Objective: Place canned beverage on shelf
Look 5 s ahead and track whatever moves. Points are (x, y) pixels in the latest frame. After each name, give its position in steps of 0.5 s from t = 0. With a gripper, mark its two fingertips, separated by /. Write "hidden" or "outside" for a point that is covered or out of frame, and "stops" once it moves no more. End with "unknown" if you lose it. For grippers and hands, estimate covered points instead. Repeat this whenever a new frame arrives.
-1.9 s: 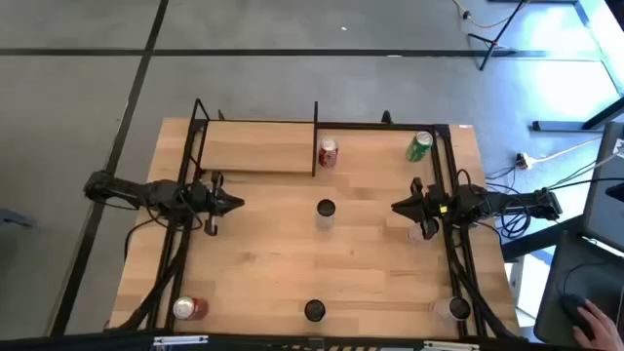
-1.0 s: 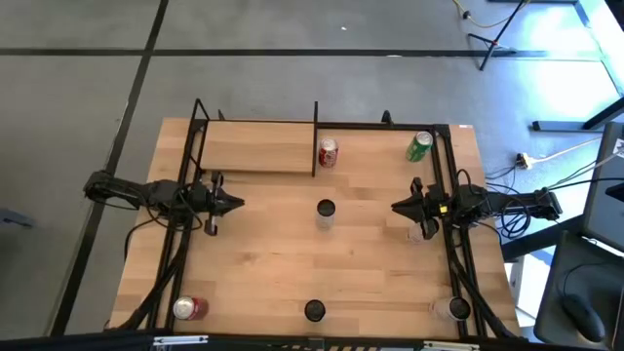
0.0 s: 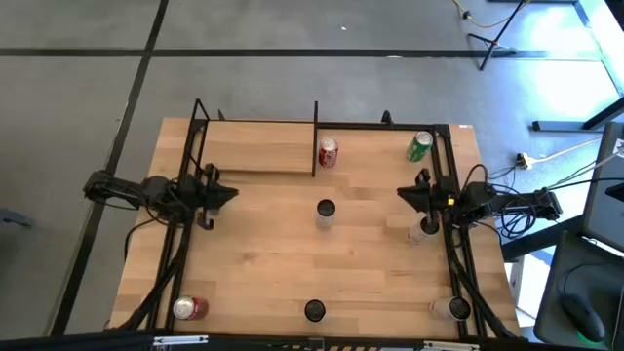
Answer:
robot's left gripper: (237, 191)/(237, 191) (214, 157)/(214, 157) (237, 154)/(237, 154) (266, 155)/(266, 155) (294, 143)/(300, 154) (317, 167)/(323, 185) (326, 189)/(330, 207) (328, 199)/(331, 216) stops
robot's right gripper: (399, 191)/(398, 189) (407, 174)/(407, 173) (411, 169)/(410, 168) (410, 169)/(410, 168) (407, 170)/(407, 170) (407, 170)/(407, 170) (405, 172)/(404, 172) stops

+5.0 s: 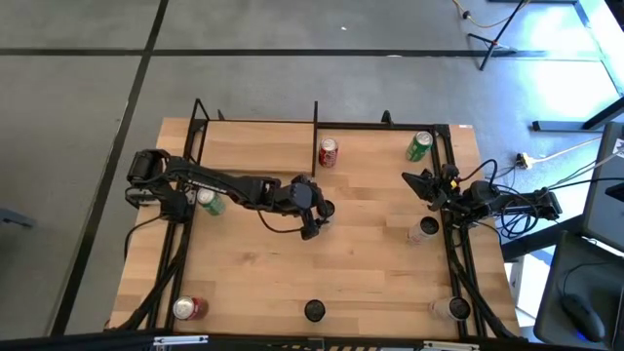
clear can with black lid: (326, 214) (326, 214) (319, 199) hidden hidden (233, 122) (226, 121) (221, 126) (221, 129) (221, 132) (219, 135)
robot's left gripper: (324, 199)/(329, 221) (326, 201)/(333, 219) (322, 191)/(328, 203) (293, 154)/(302, 164) (243, 112)/(256, 118) (229, 102)/(241, 106) (221, 102)/(233, 105) (220, 106)/(232, 109) (216, 110)/(229, 114) (218, 119)/(230, 122) (214, 123)/(230, 128)
robot's right gripper: (403, 176)/(402, 175) (403, 175)/(403, 174) (403, 175)/(403, 174) (405, 171)/(404, 170) (407, 165)/(407, 164) stops

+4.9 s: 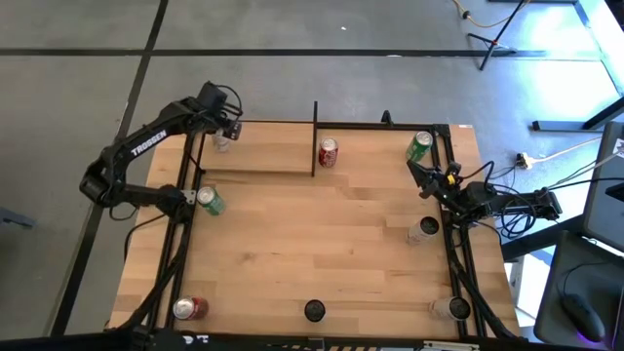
robot's left gripper: (215, 123)/(230, 128) (212, 113)/(230, 119) (245, 116)/(258, 124) (288, 152)/(294, 167) (294, 203)/(296, 222) (280, 244)/(276, 266) (276, 269)/(273, 292) (290, 284)/(288, 309) (313, 293)/(309, 318) (317, 295)/(312, 319) (320, 297)/(314, 322)
robot's right gripper: (408, 162)/(408, 162) (408, 162)/(408, 162) (405, 167)/(405, 166) (396, 176)/(396, 175) (364, 202)/(364, 200) (324, 218)/(324, 216) (313, 272)/(311, 256) (340, 306)/(336, 280) (349, 300)/(350, 274) stops

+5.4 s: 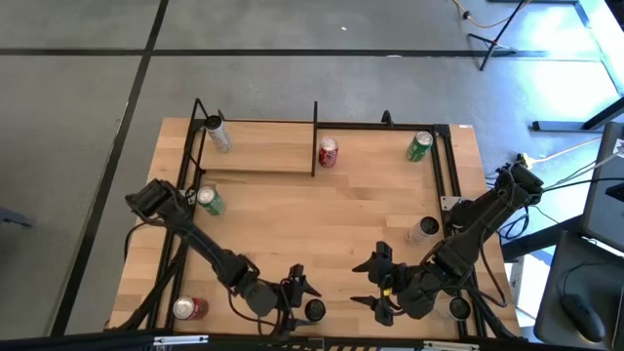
clear can with black lid: (315, 310) (313, 298) (290, 267) (262, 221) (243, 210) (229, 202) (240, 208) (250, 214) (253, 219) (248, 223) (248, 223)
robot's left gripper: (322, 297)/(317, 321) (321, 294)/(319, 310) (293, 256)/(291, 273) (262, 199)/(263, 215) (242, 188)/(240, 203) (227, 184)/(224, 199) (233, 185)/(233, 199) (253, 204)/(254, 217) (255, 209)/(255, 221) (246, 206)/(245, 226) (241, 203)/(247, 222)
robot's right gripper: (351, 297)/(353, 272) (349, 294)/(352, 270) (334, 268)/(338, 244) (306, 223)/(308, 200) (261, 214)/(263, 191) (239, 213)/(245, 191) (253, 217)/(256, 195) (270, 227)/(272, 205) (266, 232)/(272, 211) (268, 234)/(273, 213) (309, 235)/(306, 212)

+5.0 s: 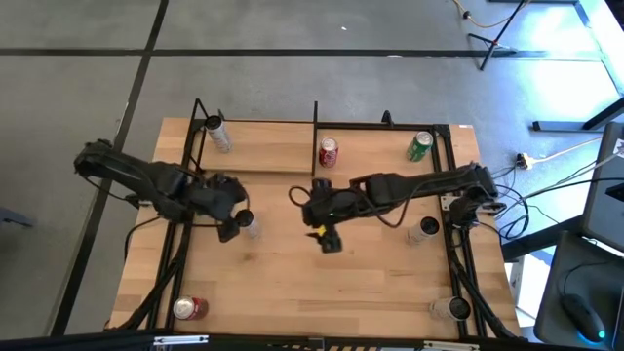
clear can with black lid: (248, 223) (248, 223) (248, 223) hidden hidden (231, 170) (221, 155) (215, 152) stops
robot's left gripper: (241, 203)/(247, 222) (239, 208)/(251, 223) (240, 209)/(252, 225) (240, 213)/(248, 228) (232, 201)/(236, 213) (226, 161)/(231, 173) (213, 143)/(218, 154) (208, 140)/(213, 151) stops
robot's right gripper: (309, 235)/(306, 212) (331, 237)/(326, 214) (332, 236)/(327, 213) (331, 236)/(325, 213) (330, 234)/(325, 210) (330, 225)/(326, 202) (328, 215)/(325, 192) (324, 210)/(320, 188) stops

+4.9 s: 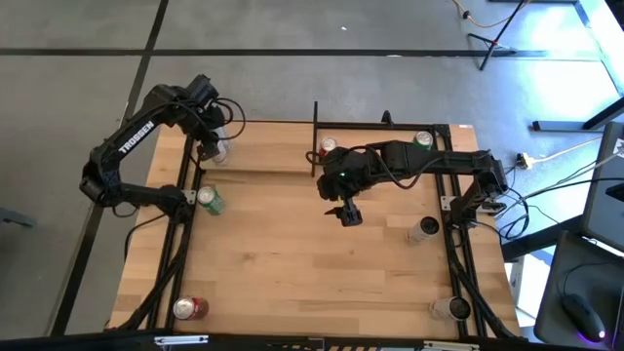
robot's left gripper: (209, 137)/(214, 149) (209, 140)/(214, 152) (205, 134)/(212, 151) (212, 124)/(222, 139) (208, 158)/(220, 171) (202, 180)/(217, 192) (194, 189)/(210, 200) (200, 189)/(215, 200) (202, 194)/(217, 204) (209, 192)/(221, 200) (230, 168)/(243, 175)
robot's right gripper: (325, 213)/(320, 190) (325, 213)/(320, 190) (325, 213)/(320, 190) (326, 218)/(321, 196) (337, 228)/(331, 205) (347, 228)/(341, 206) (350, 234)/(343, 211) (347, 234)/(341, 211) stops

